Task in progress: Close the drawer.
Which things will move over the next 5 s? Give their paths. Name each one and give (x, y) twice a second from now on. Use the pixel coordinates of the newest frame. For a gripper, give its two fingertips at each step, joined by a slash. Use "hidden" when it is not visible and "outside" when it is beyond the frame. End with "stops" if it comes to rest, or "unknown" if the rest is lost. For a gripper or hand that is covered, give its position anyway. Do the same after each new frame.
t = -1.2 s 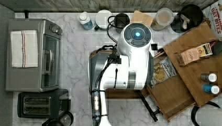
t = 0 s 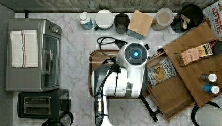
wooden drawer with black handle: (168, 84) (168, 84) (168, 84) (168, 84) (168, 84) (168, 83) (168, 83) (170, 82) (178, 77) (186, 72) (190, 69)
gray potato chip bag: (160, 72) (160, 72) (160, 72) (160, 72) (160, 72) (160, 72) (161, 72) (162, 71) (169, 67) (176, 62) hidden
gripper: (124, 64)/(121, 63) (119, 80)/(116, 80) (120, 90)/(118, 91) (125, 90)/(122, 91) (125, 95)/(123, 97) (135, 96)/(133, 98) (141, 100)/(139, 102) (142, 98)/(140, 100) (148, 91)/(146, 93) (160, 82)/(158, 84) (167, 77)/(165, 79)

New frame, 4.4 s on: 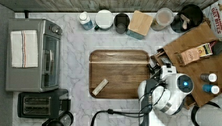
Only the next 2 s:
wooden drawer with black handle: (185, 72) (189, 69) (191, 68) stops
gripper: (157, 84)/(156, 85) (167, 77)/(165, 79) stops

